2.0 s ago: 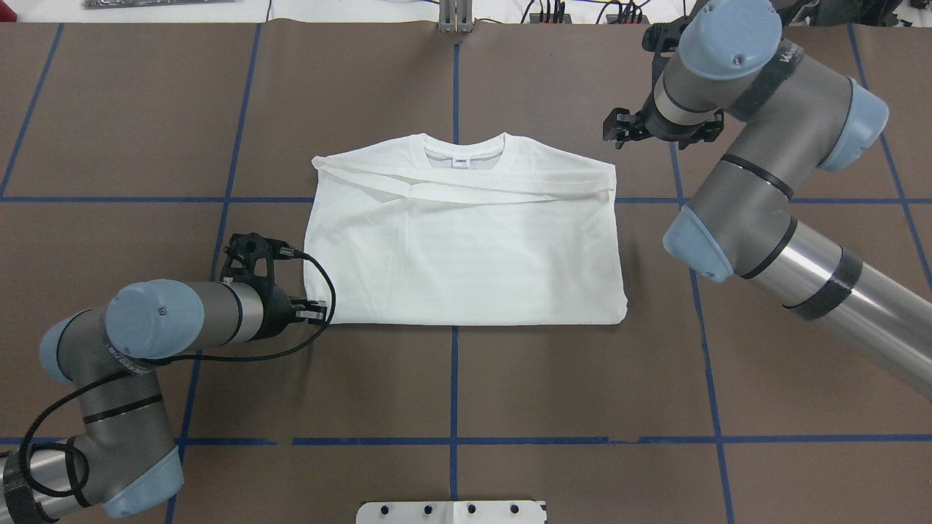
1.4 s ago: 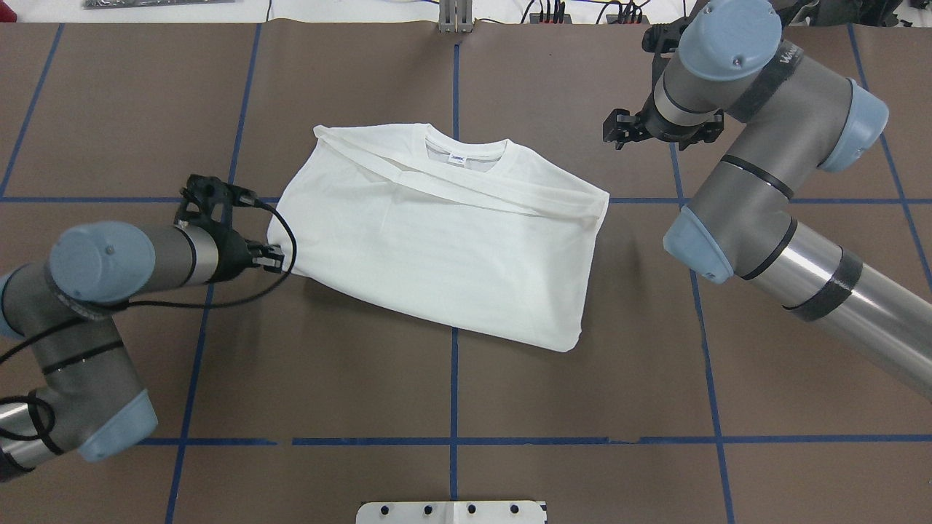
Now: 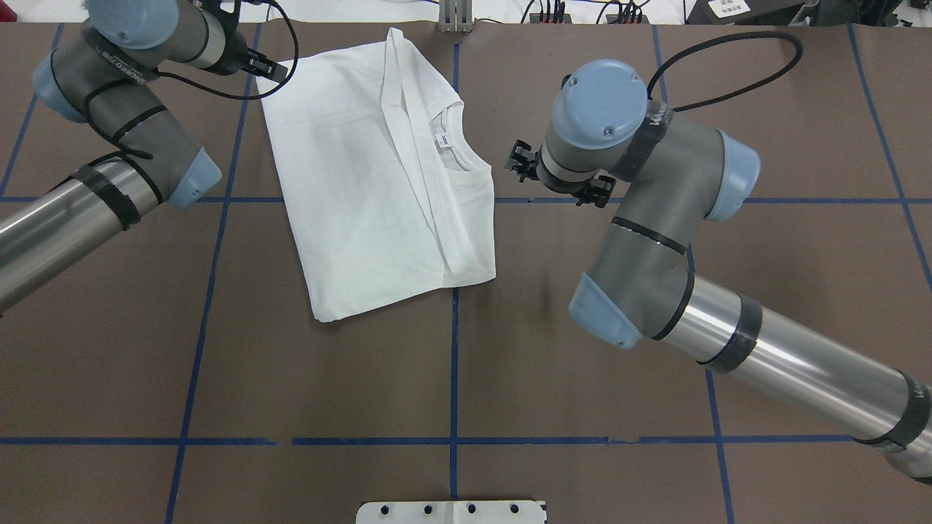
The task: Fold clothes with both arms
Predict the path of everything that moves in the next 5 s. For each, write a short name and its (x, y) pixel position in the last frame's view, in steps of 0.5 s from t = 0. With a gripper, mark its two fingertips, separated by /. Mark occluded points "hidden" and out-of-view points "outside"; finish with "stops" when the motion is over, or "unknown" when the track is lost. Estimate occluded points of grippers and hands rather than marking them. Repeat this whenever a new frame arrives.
white T-shirt: (379, 179) (379, 179) (379, 179) (379, 179) (379, 179) (379, 179) (416, 201) (451, 239) (462, 256) stops
robot's left gripper: (248, 60)/(280, 74) (237, 77)/(283, 96) (243, 88)/(288, 105) (237, 94)/(282, 111) (235, 94)/(280, 111) (235, 94)/(280, 111) (239, 100)/(284, 117) stops
robot's right gripper: (526, 178)/(578, 198) (487, 201)/(525, 232) (471, 220)/(503, 246) (472, 226)/(499, 248) (470, 232)/(495, 250) (479, 239)/(482, 241) (527, 245)/(529, 246) (555, 317)/(557, 318) (540, 340)/(554, 347) (515, 254)/(568, 275) (473, 197)/(520, 217)

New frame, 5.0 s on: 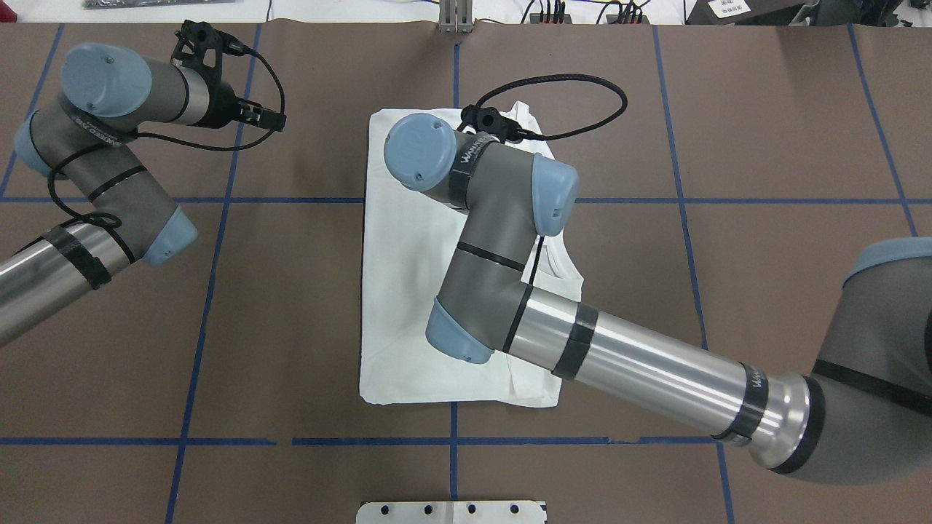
robot's right gripper: (471, 195)/(517, 215) (472, 196)/(516, 211) (490, 210)/(536, 215) (534, 217)/(582, 210) (598, 201)/(649, 184) (595, 191)/(654, 181) (525, 254)/(583, 264) (504, 306)/(558, 318) (522, 334)/(575, 343) (563, 350)/(616, 352) (594, 335)/(654, 331)

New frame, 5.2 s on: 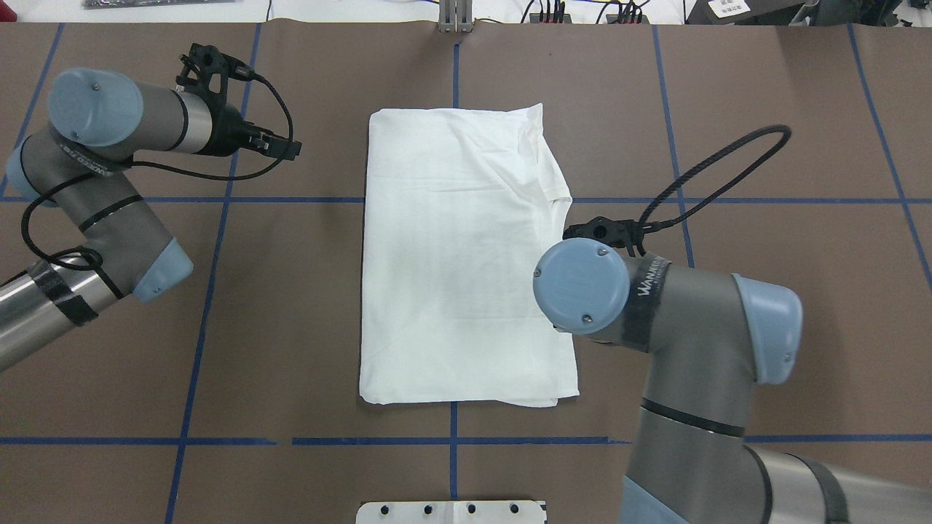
robot's left gripper: (254, 131)/(297, 149) (284, 223)/(327, 236) (305, 319)/(353, 325) (343, 362)/(394, 364) (354, 374)/(395, 376) (354, 376)/(394, 378) (363, 388)/(394, 389) (381, 390)/(383, 390) stops
robot's right gripper: (590, 327)/(654, 325) (578, 313)/(643, 321) (582, 323)/(642, 339) (586, 336)/(643, 353) (585, 336)/(642, 354) (585, 336)/(641, 354) (587, 337)/(643, 354) (587, 337)/(643, 355) (583, 342)/(631, 372) (536, 357)/(576, 394) (532, 360)/(568, 394)

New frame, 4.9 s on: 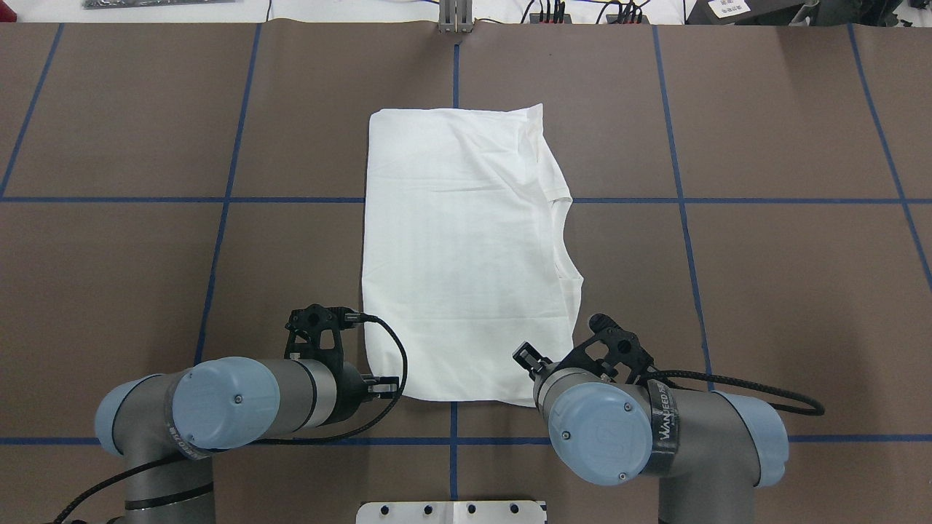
white T-shirt: (465, 258) (465, 258) (465, 258) (465, 258) (465, 258) (465, 258) (466, 258) (467, 266) (474, 306) (475, 332) (469, 294)
robot's left gripper: (385, 384)/(387, 384) (384, 383)/(387, 383) (385, 380)/(387, 380) (385, 380)/(387, 380) (384, 380)/(386, 380) (384, 380)/(386, 380) (384, 380)/(386, 380) (386, 380)/(388, 380) (376, 400)/(378, 400) (370, 414)/(372, 414) (379, 326)/(382, 326)
robot's right gripper: (532, 360)/(568, 394) (537, 358)/(573, 391) (539, 361)/(574, 393) (530, 362)/(565, 393) (527, 366)/(562, 397) (529, 372)/(559, 399) (539, 383)/(544, 387) (533, 378)/(536, 381) (559, 407)/(562, 410) (571, 409)/(575, 412) (564, 323)/(567, 326)

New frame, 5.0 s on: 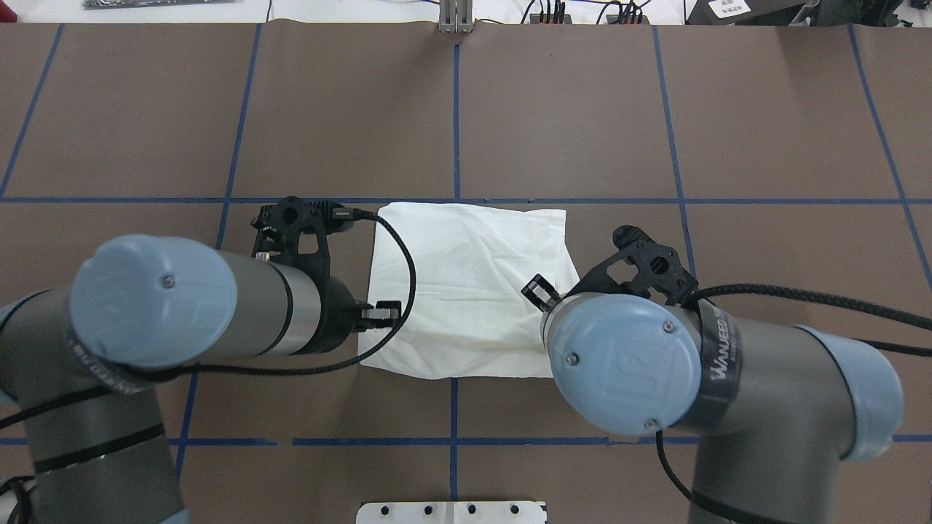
white T-shirt: (469, 291) (468, 283) (468, 275) (468, 269) (471, 268) stops
robot's left gripper: (379, 319)/(382, 319) (384, 225)/(386, 225) (393, 201)/(395, 201) (384, 193)/(400, 194) (324, 164)/(375, 179) (317, 163)/(369, 178) (314, 165)/(366, 179) (312, 167)/(364, 181) stops
robot's right gripper: (563, 318)/(566, 321) (548, 253)/(551, 256) (537, 221)/(540, 223) (522, 207)/(531, 215) (476, 208)/(520, 240) (477, 194)/(520, 224) (491, 159)/(528, 190) (493, 187)/(522, 210) (505, 195)/(524, 208) (533, 197)/(533, 198) (540, 198)/(544, 200)

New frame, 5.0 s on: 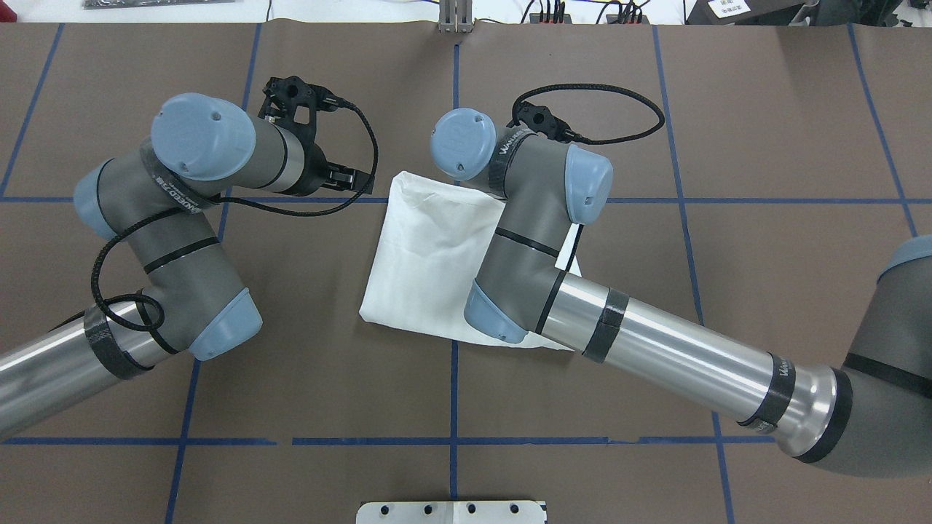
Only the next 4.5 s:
robot's left gripper: (313, 173)/(365, 185) (313, 174)/(365, 186) (309, 177)/(360, 189) (308, 177)/(359, 190) (308, 177)/(360, 189) (304, 177)/(356, 190) (248, 197)/(302, 216) (72, 168)/(124, 205) outside outside
robot's right gripper: (538, 196)/(544, 200) (490, 182)/(528, 203) (447, 234)/(495, 256) (463, 214)/(508, 234) (507, 160)/(551, 178) (529, 133)/(577, 147) (645, 128)/(707, 129) (856, 156)/(924, 141) outside outside

